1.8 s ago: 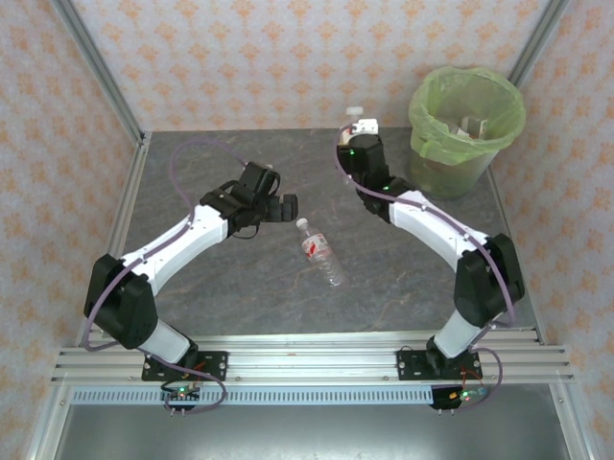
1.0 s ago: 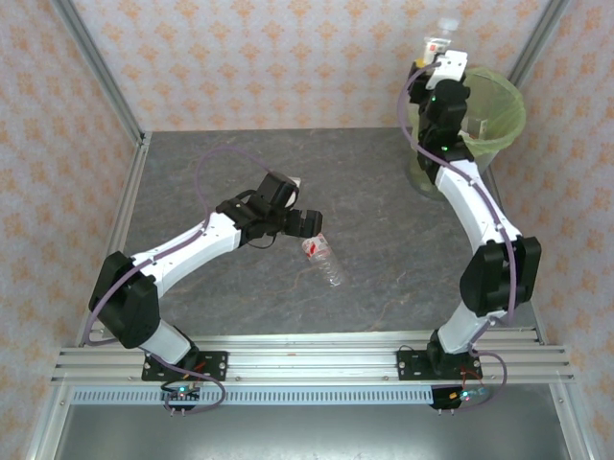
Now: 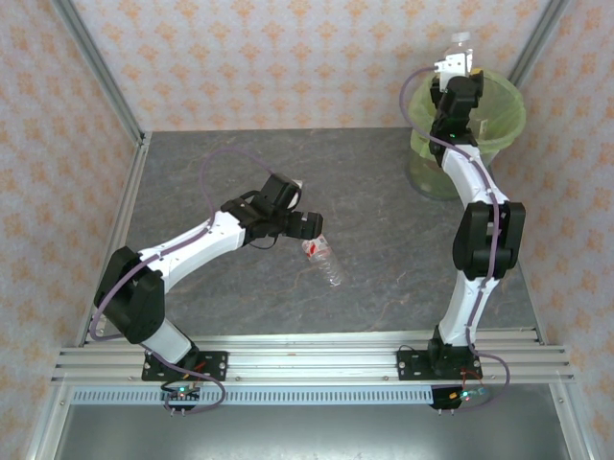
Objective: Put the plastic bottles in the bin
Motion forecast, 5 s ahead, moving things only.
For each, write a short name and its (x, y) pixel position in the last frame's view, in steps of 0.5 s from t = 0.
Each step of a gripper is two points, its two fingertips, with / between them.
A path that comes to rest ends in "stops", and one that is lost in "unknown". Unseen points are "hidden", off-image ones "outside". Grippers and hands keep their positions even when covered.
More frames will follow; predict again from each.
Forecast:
clear bottle with white label: (459, 73) (473, 91) (474, 112) (467, 119) stops
robot's left gripper: (283, 219)/(316, 225) (283, 219)/(316, 225) (284, 220)/(316, 226) (283, 220)/(316, 226) (276, 218)/(309, 223) (260, 217)/(295, 214) (250, 231)/(284, 224) (245, 238)/(278, 228) (241, 244)/(273, 231) (243, 241)/(274, 230) (248, 238)/(279, 227)
robot's right gripper: (449, 74)/(472, 71) (449, 76)/(479, 71) (448, 76)/(480, 73) (441, 64)/(476, 66) (390, 101)/(432, 103) (382, 176)/(416, 183) (347, 207)/(380, 204) (304, 246)/(335, 232) (303, 253)/(332, 240) (307, 256)/(329, 247) (310, 251)/(327, 243)

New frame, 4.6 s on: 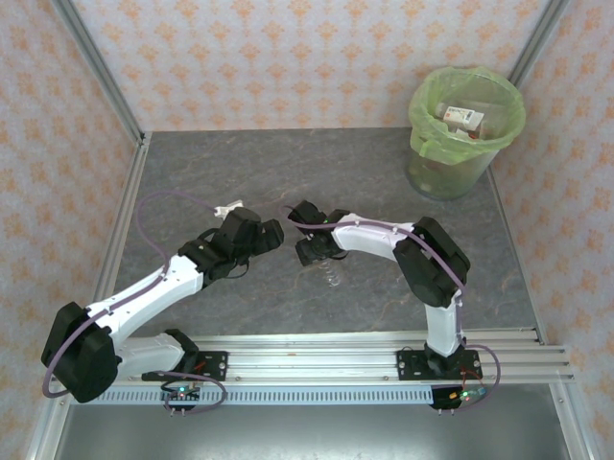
clear bottle with red label: (320, 253) (322, 249) (330, 238) (337, 219) (349, 183) (374, 141) (418, 98) (458, 78) (461, 92) (453, 110) (447, 117)
robot's left gripper: (243, 241)/(275, 229) (248, 238)/(280, 227) (251, 238)/(282, 227) (263, 233)/(293, 225) (281, 215)/(311, 210) (291, 209)/(319, 205) (291, 210)/(320, 204) (292, 208)/(321, 203) (293, 209)/(321, 203) (289, 212)/(318, 206) (280, 210)/(310, 203)
robot's right gripper: (308, 255)/(328, 247) (310, 249)/(327, 241) (316, 238)/(332, 233) (326, 214)/(342, 212) (334, 179)/(351, 177) (356, 137)/(376, 135) (403, 82)/(426, 83) (450, 63)/(474, 65) (448, 81)/(473, 81) (442, 94)/(477, 89) (441, 87)/(485, 87)

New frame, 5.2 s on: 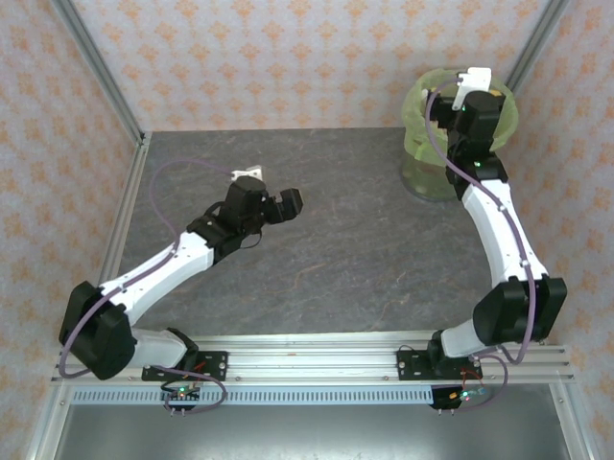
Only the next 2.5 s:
robot's left gripper: (264, 203)/(295, 196) (171, 198)/(209, 185) (154, 224)/(187, 210) (178, 224)/(211, 217) (178, 218)/(212, 212) (178, 218)/(212, 211)
robot's right gripper: (440, 91)/(485, 93) (417, 142)/(455, 144) (410, 207)/(443, 213) (408, 217)/(440, 222) (410, 214)/(441, 220) (414, 210)/(446, 217)

